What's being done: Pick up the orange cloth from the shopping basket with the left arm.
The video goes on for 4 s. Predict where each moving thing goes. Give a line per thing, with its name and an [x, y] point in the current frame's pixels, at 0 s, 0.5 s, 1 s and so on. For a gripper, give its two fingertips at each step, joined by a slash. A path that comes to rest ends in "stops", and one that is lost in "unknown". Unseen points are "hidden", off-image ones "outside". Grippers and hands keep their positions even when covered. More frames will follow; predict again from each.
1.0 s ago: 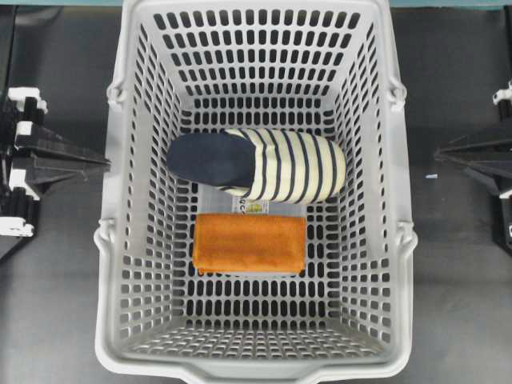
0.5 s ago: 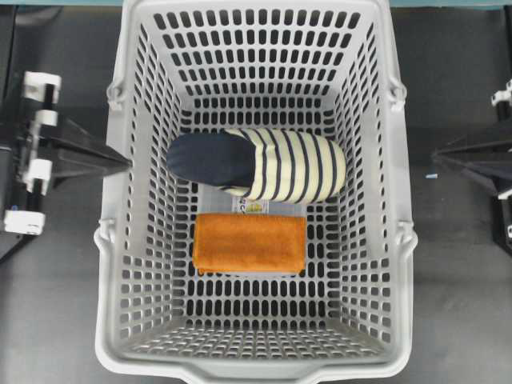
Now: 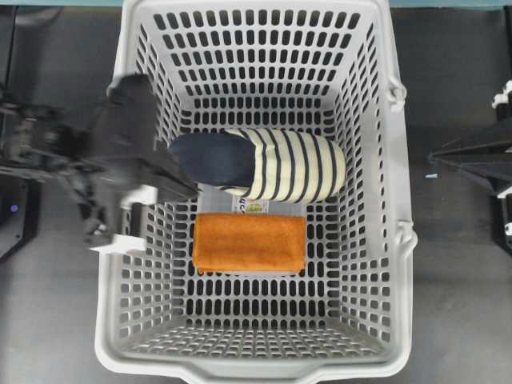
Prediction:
orange cloth: [249, 243] [249, 243] [249, 243] [248, 243] [248, 240] [247, 233] [251, 207] [253, 183] [252, 178]
robot's left gripper: [206, 184]/[205, 191] [257, 177]/[253, 239] [272, 203]/[274, 263] [268, 217]/[268, 274] [261, 226]/[260, 264] [265, 221]/[265, 235] [274, 186]/[274, 204] [274, 162]/[275, 181] [273, 160]/[274, 178]
robot's right gripper: [450, 163]/[449, 152] [461, 161]/[460, 150] [467, 160]/[466, 148] [466, 161]/[466, 150] [466, 161]/[465, 150] [469, 161]/[468, 149] stops

